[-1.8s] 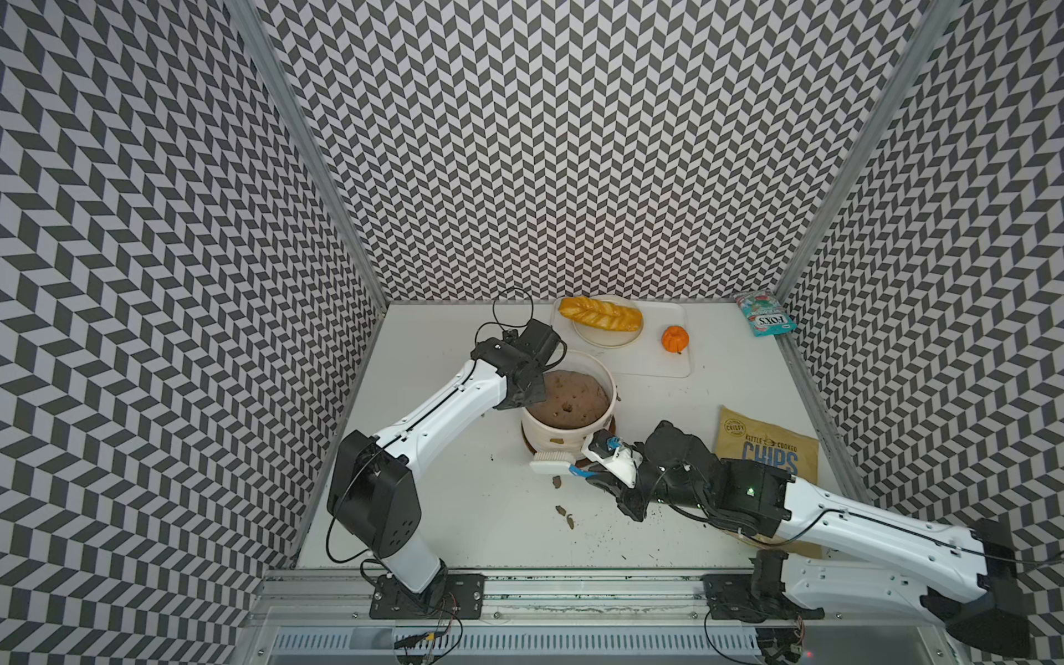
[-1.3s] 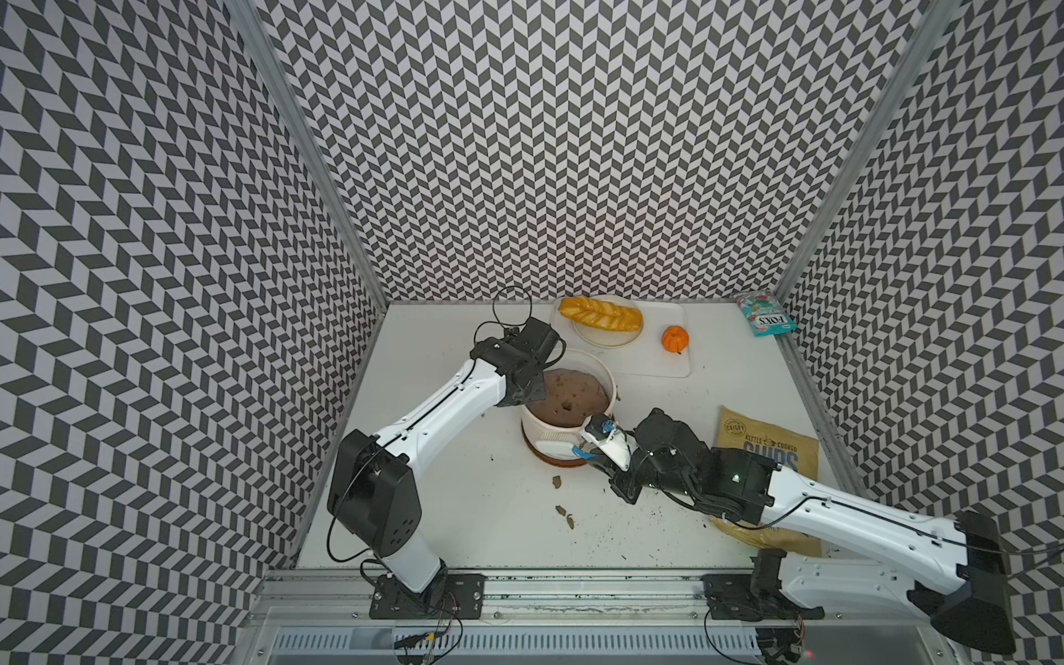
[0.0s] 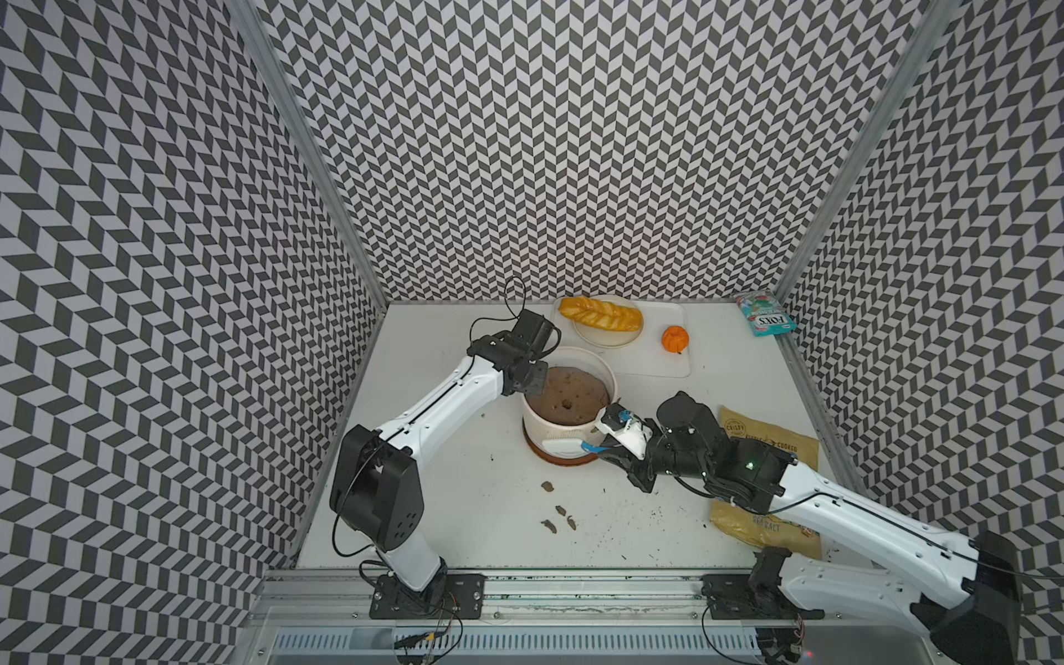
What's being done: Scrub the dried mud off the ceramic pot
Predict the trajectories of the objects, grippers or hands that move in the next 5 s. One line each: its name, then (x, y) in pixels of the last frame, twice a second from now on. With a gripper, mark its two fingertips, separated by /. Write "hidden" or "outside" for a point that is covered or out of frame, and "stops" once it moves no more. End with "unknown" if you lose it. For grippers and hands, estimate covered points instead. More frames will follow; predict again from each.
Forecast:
left gripper: (525, 391)/(540, 387) (525, 389)/(540, 387) (525, 389)/(540, 389) (525, 388)/(540, 388) (526, 387)/(540, 387) (528, 385)/(541, 386) (530, 382)/(543, 384) (532, 377)/(545, 379) stops

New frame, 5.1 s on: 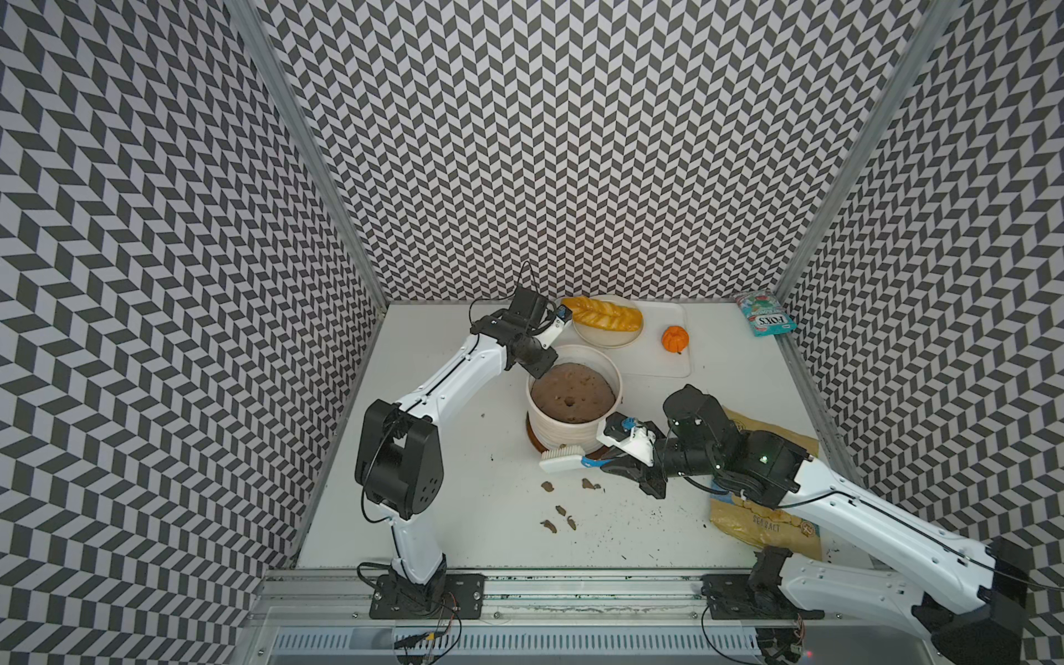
left gripper: (535, 371)/(547, 374) (533, 380)/(547, 381) (534, 394)/(549, 393) (540, 421)/(557, 412) (543, 426)/(560, 416) (544, 425)/(560, 415) (543, 422)/(559, 413) (539, 414)/(556, 408) (537, 404)/(554, 402) stops

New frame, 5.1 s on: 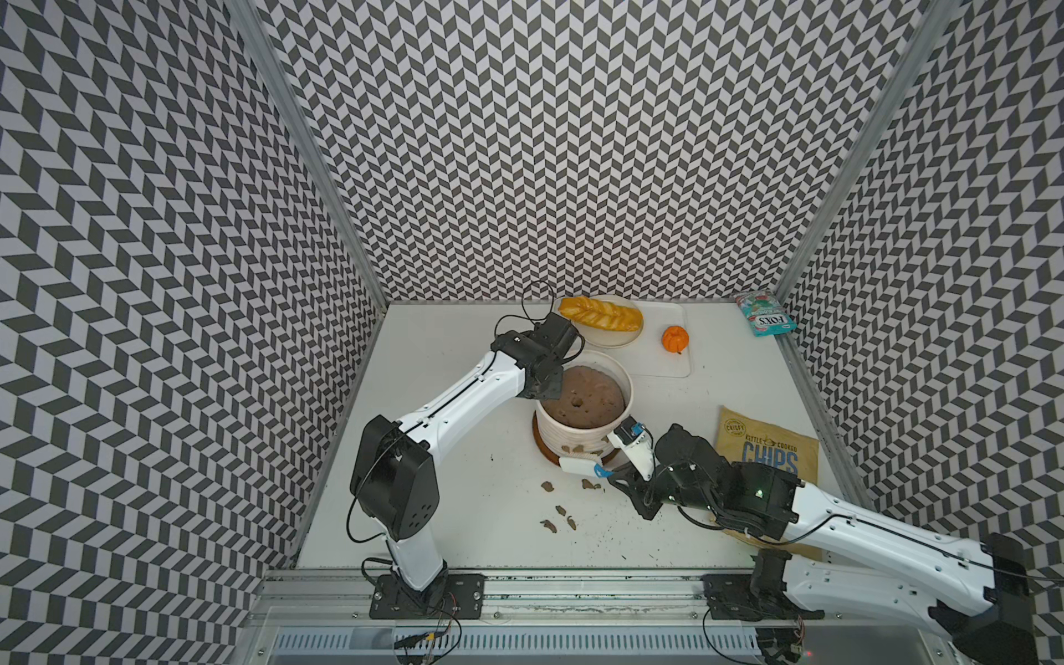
white and blue scrub brush: (600, 470) (590, 467) (588, 444) (594, 445) (604, 450) (613, 451) (609, 459) (599, 456) (605, 457) (600, 456) (579, 457)
right gripper: (609, 480)/(614, 470) (604, 477)/(607, 467) (602, 452)/(605, 442) (607, 454)/(611, 444) (617, 458)/(620, 448) (628, 459)/(630, 448) (624, 466)/(626, 454) (610, 463)/(610, 451) (615, 462)/(613, 452) (613, 462)/(612, 451) (593, 462)/(595, 451)

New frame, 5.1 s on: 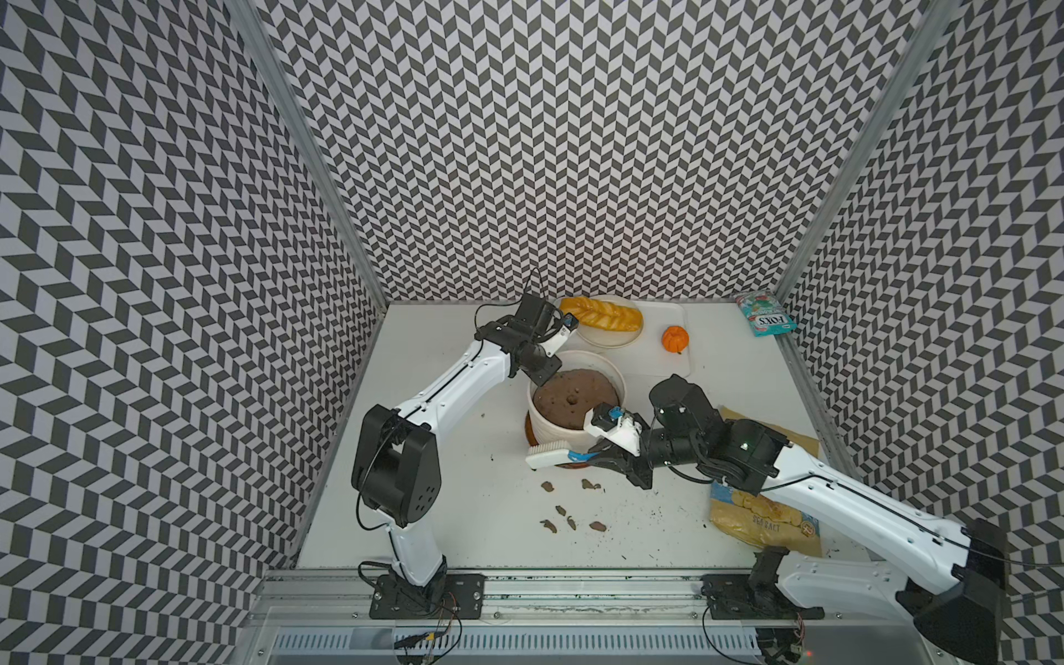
white and blue scrub brush: (574, 457) (577, 453) (579, 453) (581, 454) (583, 455) (585, 457) (586, 458) (582, 455) (577, 467) (582, 480) (573, 469)
left gripper: (537, 377)/(549, 381) (540, 375)/(552, 378) (539, 380)/(552, 382) (537, 395)/(551, 395) (535, 410)/(551, 407) (534, 413)/(551, 410) (536, 405)/(552, 405) (539, 388)/(552, 391) (538, 383)/(551, 386) stops
right gripper: (588, 462)/(590, 451) (593, 458)/(595, 447) (597, 458)/(598, 446) (600, 460)/(602, 448) (604, 461)/(605, 450) (607, 464)/(608, 453) (606, 467)/(608, 455) (594, 465)/(598, 456) (586, 477)/(591, 468) (591, 488)/(596, 478) (579, 480)/(586, 472)

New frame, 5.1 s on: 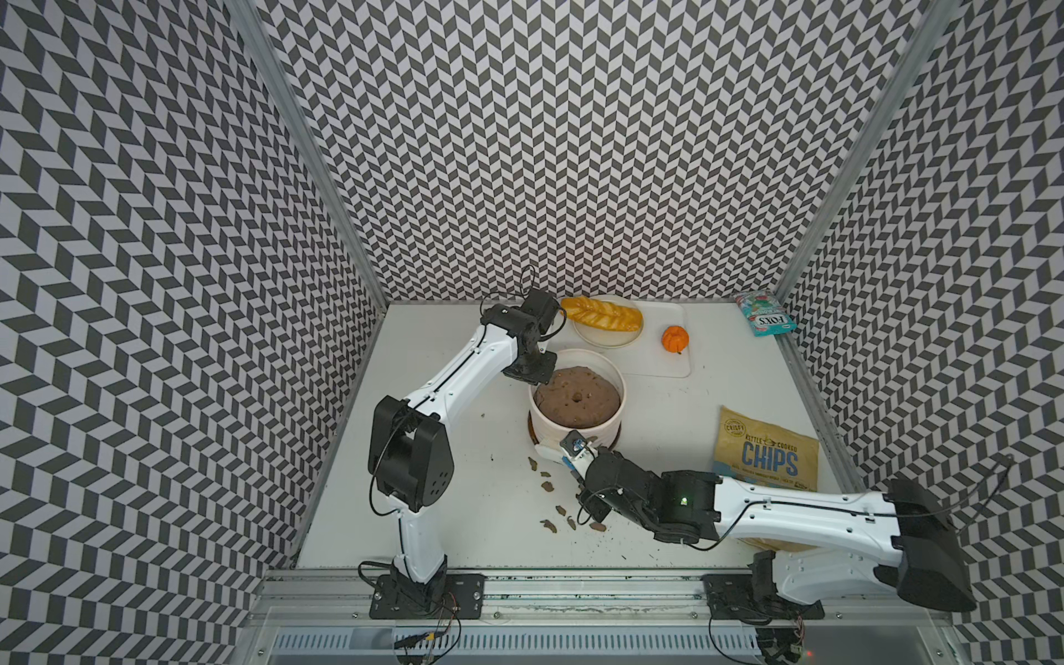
white and blue scrub brush: (570, 465) (580, 472) (572, 467) (570, 465) (592, 479) (592, 439) (594, 439) (598, 446) (596, 446) (605, 449) (617, 447)
right gripper: (575, 477)/(583, 470) (587, 485)/(595, 479) (580, 479)/(587, 469) (575, 477)/(583, 469) (598, 489)/(605, 480) (604, 448)/(609, 438) (607, 446)/(609, 435) (609, 452)/(611, 440) (606, 451)/(607, 439) (614, 454)/(614, 442) (627, 454)/(628, 442)

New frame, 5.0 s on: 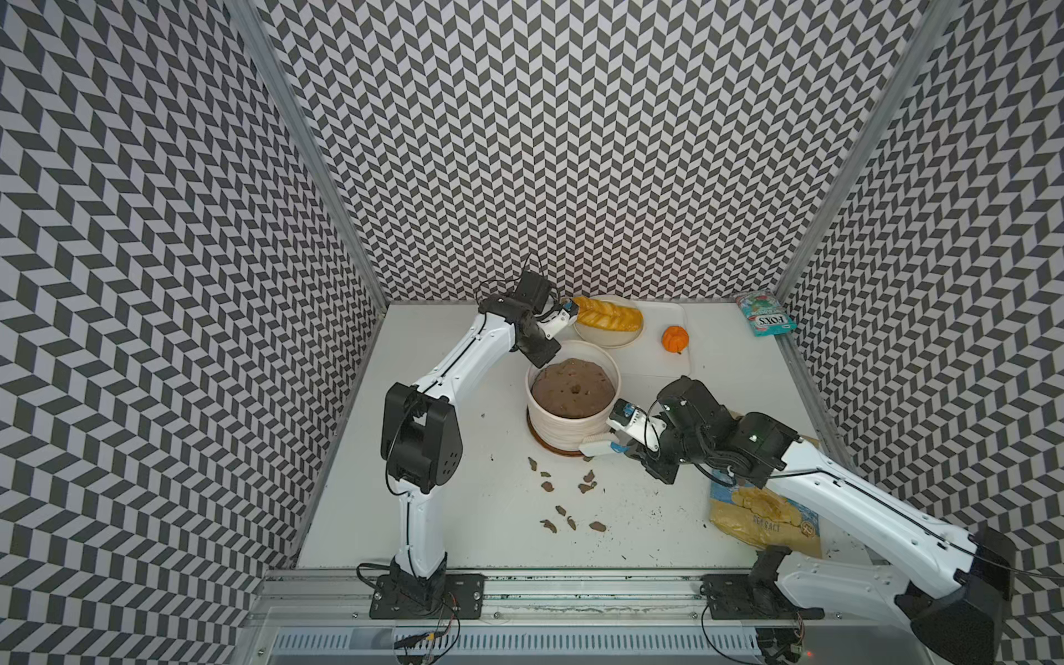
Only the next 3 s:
white and blue scrub brush: (617, 447) (650, 437) (661, 418) (660, 424) (652, 432) (645, 442) (640, 446)
left gripper: (540, 359)/(550, 364) (545, 357)/(555, 362) (545, 359)/(561, 354) (535, 356)/(547, 341) (517, 351)/(520, 321) (492, 404)/(489, 376) (484, 421)/(482, 394)
right gripper: (627, 454)/(628, 442) (657, 449)/(662, 439) (662, 432)/(671, 426) (658, 439)/(668, 434) (650, 447)/(660, 442) (645, 451)/(657, 446) (668, 417)/(668, 389)

